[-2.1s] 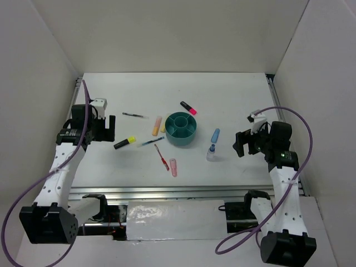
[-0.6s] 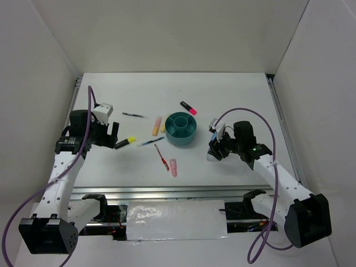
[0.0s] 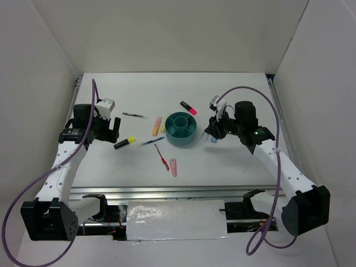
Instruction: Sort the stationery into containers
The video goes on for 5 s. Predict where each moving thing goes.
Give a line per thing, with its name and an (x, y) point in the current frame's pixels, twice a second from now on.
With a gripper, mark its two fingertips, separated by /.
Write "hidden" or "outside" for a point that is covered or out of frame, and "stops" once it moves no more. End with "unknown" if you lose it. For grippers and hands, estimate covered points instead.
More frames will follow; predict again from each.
clear spray bottle with blue cap: (207, 133) (190, 114) (185, 116) (181, 121) stops
black highlighter with pink cap: (189, 108) (189, 108) (189, 108) (189, 108) (189, 108) (189, 108) (189, 108) (189, 108) (192, 106) (199, 97) (194, 81)
robot's left gripper: (101, 129)/(118, 135) (109, 119)/(126, 125) (113, 115)/(129, 122) (116, 112)/(131, 119) (122, 111)/(135, 118) (119, 101)/(133, 108) (119, 104)/(133, 111) (120, 104)/(133, 110) (120, 104)/(133, 109) (128, 93)/(140, 101) (162, 98)/(165, 112)
robot's right gripper: (205, 130)/(207, 126) (186, 109)/(189, 106) (182, 110)/(184, 107) (177, 111)/(183, 101) (200, 81)/(207, 76) (198, 97)/(204, 92) (186, 106)/(192, 101) (189, 110)/(194, 105) (190, 111)/(193, 108) (205, 100)/(208, 98) (192, 90)/(196, 89)

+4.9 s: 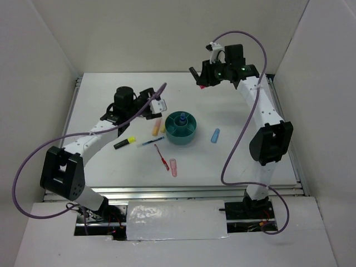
black highlighter with pink cap: (197, 78) (184, 93) (171, 98) (170, 98) (167, 101) (165, 102) (164, 103) (165, 102) (165, 101) (161, 101) (156, 101)
robot's left gripper: (157, 93)/(162, 108) (177, 107)/(177, 117) (177, 101)/(178, 108) (175, 109)/(173, 116) (176, 109)/(173, 116) (179, 109)/(176, 114) (175, 109)/(172, 116) (174, 108)/(171, 114) (175, 106)/(174, 108) (172, 109)/(171, 111) (161, 85)/(162, 88)
robot's right gripper: (198, 84)/(201, 82) (182, 98)/(185, 98) (170, 103)/(174, 102) (171, 102)/(174, 101) (168, 106)/(171, 105) (165, 107)/(169, 106) (165, 108)/(169, 107) (165, 107)/(169, 106) (166, 106)/(170, 104) (162, 109)/(171, 105) (175, 95)/(187, 92)

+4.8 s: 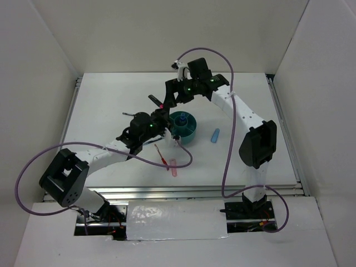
black highlighter with pink cap: (157, 103) (155, 98) (154, 93) (170, 99) (177, 104) (177, 106) (179, 116) (184, 115) stops
robot's left gripper: (169, 107)/(168, 110) (137, 67)/(140, 69) (156, 82)/(158, 83) (171, 86)/(173, 88) (179, 93)/(181, 94) (180, 94)/(181, 96) (178, 94)/(182, 97) (138, 88)/(142, 91) (126, 138)/(129, 142) (122, 139)/(126, 144) (123, 140)/(126, 144)
robot's right gripper: (164, 106)/(175, 101) (191, 85)/(203, 83) (208, 87)/(219, 87) (208, 88)/(218, 88) (208, 88)/(218, 87) (208, 88)/(219, 87) (209, 88)/(220, 87) (208, 89)/(219, 87) (195, 97)/(205, 92) stops

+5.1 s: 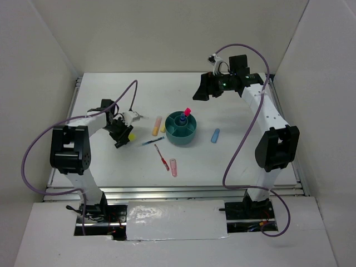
black highlighter with yellow cap: (125, 141) (147, 112) (161, 94) (165, 90) (167, 86) (169, 90) (186, 89) (189, 95) (185, 102) (183, 107) (182, 111)
robot's left gripper: (124, 139)/(127, 143) (145, 97)/(149, 101) (159, 94)/(163, 97) (165, 91)/(169, 95) (166, 87)/(170, 90) (169, 88)/(173, 92) (163, 84)/(175, 93) (150, 83)/(163, 89) (143, 86)/(156, 91) (141, 89)/(154, 94) (137, 102)/(151, 106)
robot's right gripper: (193, 98)/(202, 93) (183, 82)/(190, 82) (168, 82)/(175, 82) (168, 84)/(173, 84) (169, 83)/(170, 83) (170, 81)/(171, 81) (183, 78)/(184, 79) (190, 88)/(192, 87) (183, 96)/(184, 96) (179, 100)/(180, 98) (179, 103)/(182, 100)

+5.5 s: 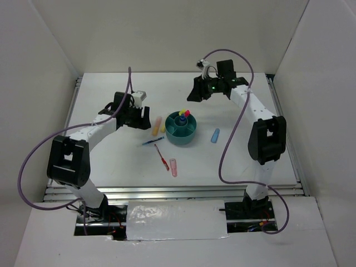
pastel orange highlighter: (157, 126) (157, 126) (157, 126) (154, 118) (150, 110) (147, 104) (147, 118) (147, 125) (150, 127) (152, 127) (156, 120)
robot's left gripper: (139, 123)/(151, 125) (146, 117)/(155, 119) (150, 115)/(159, 116) (154, 120)/(160, 121) (148, 117)/(152, 117) (146, 99)/(150, 97) (147, 114)/(150, 112) (147, 122)/(150, 119) (152, 123)/(155, 121) (152, 123)/(156, 121) (133, 113)/(146, 104)
robot's right gripper: (188, 99)/(192, 96) (206, 97)/(211, 97) (207, 97)/(212, 96) (207, 97)/(213, 96) (201, 94)/(205, 92) (178, 107)/(179, 97) (159, 121)/(155, 112) (153, 134)/(147, 126) (153, 136)/(146, 129) (150, 135)/(148, 133) (153, 128)/(151, 125)

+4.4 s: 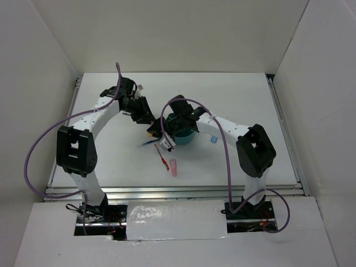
pastel orange highlighter: (151, 127) (152, 127) (164, 103) (180, 92) (197, 95) (195, 104) (192, 110) (190, 117) stops
robot's left gripper: (152, 123)/(156, 121) (144, 122)/(157, 114) (123, 107)/(136, 97) (125, 112)/(138, 104) (131, 102)/(145, 98) (140, 106)/(154, 105) (150, 120)/(163, 121) (155, 125)/(165, 127) (155, 128)/(163, 130) (158, 125)/(165, 127) (155, 123)/(158, 124)
robot's right gripper: (150, 135)/(147, 132) (151, 134)/(149, 132) (156, 97)/(156, 93) (184, 83)/(186, 82) (199, 85)/(201, 85) (197, 94)/(199, 95) (195, 103)/(197, 103) (193, 106)/(198, 106) (193, 106)/(199, 105) (200, 100)/(206, 100) (201, 98)/(207, 99)

